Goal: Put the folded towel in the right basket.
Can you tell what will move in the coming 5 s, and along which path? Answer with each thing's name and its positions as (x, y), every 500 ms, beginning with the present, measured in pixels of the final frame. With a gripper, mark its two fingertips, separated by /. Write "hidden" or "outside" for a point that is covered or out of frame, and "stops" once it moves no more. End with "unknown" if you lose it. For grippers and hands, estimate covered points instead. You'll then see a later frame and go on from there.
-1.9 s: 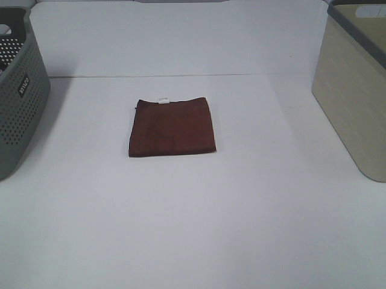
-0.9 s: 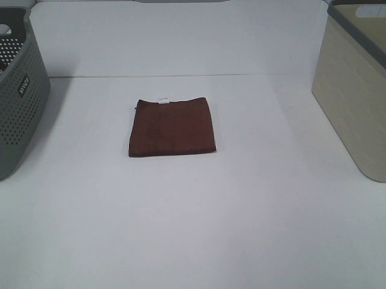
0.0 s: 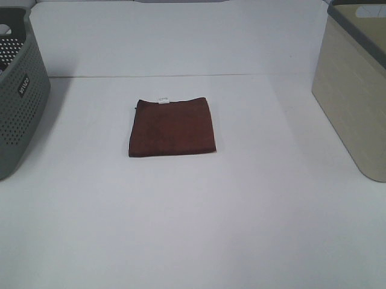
black robot gripper: outside outside outside outside outside outside outside outside (245, 131)/(280, 127) (213, 119)/(243, 122) (202, 117)/(231, 128)

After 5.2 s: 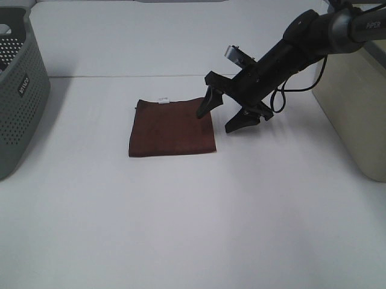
folded brown towel: (173, 128) (173, 128) (167, 129) (165, 128) (219, 96) (266, 40) (328, 14) hidden hidden hidden hidden
black robot gripper: (199, 117)/(227, 131) (193, 113)/(219, 127) (189, 116)/(204, 124) (188, 117)/(191, 119) (222, 69)/(225, 71) (273, 10)/(276, 13) outside outside outside outside outside

